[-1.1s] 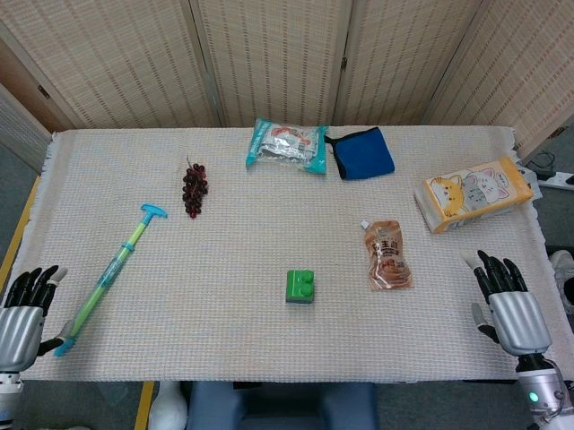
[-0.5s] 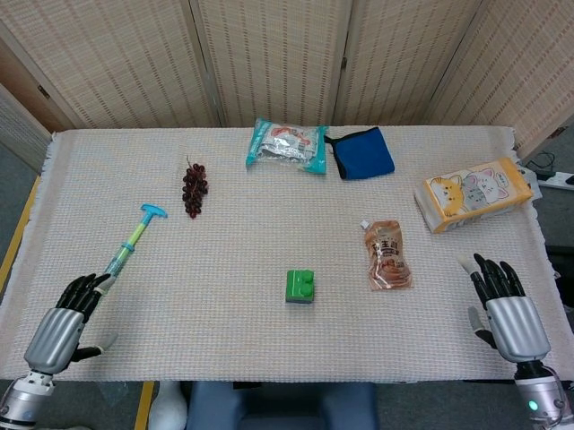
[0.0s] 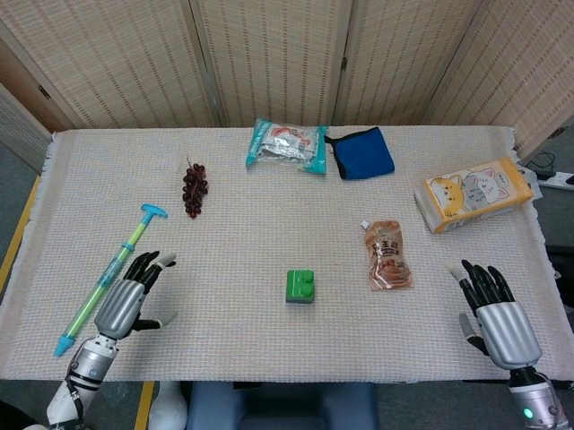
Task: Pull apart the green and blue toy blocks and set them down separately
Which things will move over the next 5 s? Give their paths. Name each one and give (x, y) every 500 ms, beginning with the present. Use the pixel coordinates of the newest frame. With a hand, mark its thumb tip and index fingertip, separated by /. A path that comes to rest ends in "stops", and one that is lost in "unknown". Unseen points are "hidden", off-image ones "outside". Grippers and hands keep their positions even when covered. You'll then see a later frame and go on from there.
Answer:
green toy block: (300, 285) (300, 285) (300, 285) (300, 285) (300, 285) (300, 282) (296, 278) (278, 270) (265, 262) (261, 255) (263, 256)
blue toy block: (300, 289) (300, 289) (300, 289) (300, 289) (300, 289) (300, 288) (297, 283) (280, 275) (269, 268) (267, 261) (269, 262)
left robot hand: (177, 313)/(175, 254) (223, 300)/(221, 246) (259, 303)/(257, 250) (284, 305)/(283, 253) (294, 301)/(292, 252) (300, 296)/(299, 253) (297, 289)/(293, 265) (279, 285)/(271, 267) (265, 278)/(257, 260) (262, 271)/(253, 254) (263, 271)/(254, 254)
right robot hand: (462, 314)/(448, 264) (472, 300)/(461, 249) (478, 298)/(470, 245) (488, 294)/(480, 241) (491, 293)/(484, 238) (500, 291)/(495, 237) (500, 290)/(495, 237) (468, 290)/(459, 240) (398, 288)/(384, 242) (338, 288)/(330, 243) (310, 279)/(301, 233)

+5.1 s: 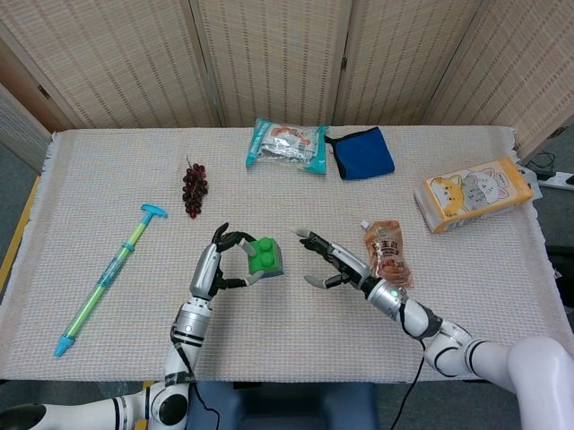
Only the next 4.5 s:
green toy block: (264, 256) (268, 258) (270, 259) (271, 258) (266, 256) (241, 257) (218, 268) (213, 273) stops
blue toy block: (269, 262) (274, 265) (275, 266) (276, 266) (284, 267) (308, 269) (341, 272) (348, 271) (336, 267) (318, 262)
left robot hand: (263, 271)/(254, 254) (268, 274)/(259, 257) (270, 274)/(261, 257) (270, 273)/(261, 257) (264, 271)/(255, 255) (240, 272)/(232, 257) (218, 281)/(211, 265) (215, 286)/(205, 248) (192, 295)/(191, 237) (153, 306)/(170, 243)
right robot hand: (305, 277)/(295, 231) (289, 279)/(277, 236) (285, 279)/(274, 239) (285, 279)/(275, 242) (293, 281)/(285, 247) (320, 283)/(304, 251) (353, 286)/(338, 254) (362, 286)/(349, 244) (382, 282)/(367, 231) (415, 277)/(395, 223)

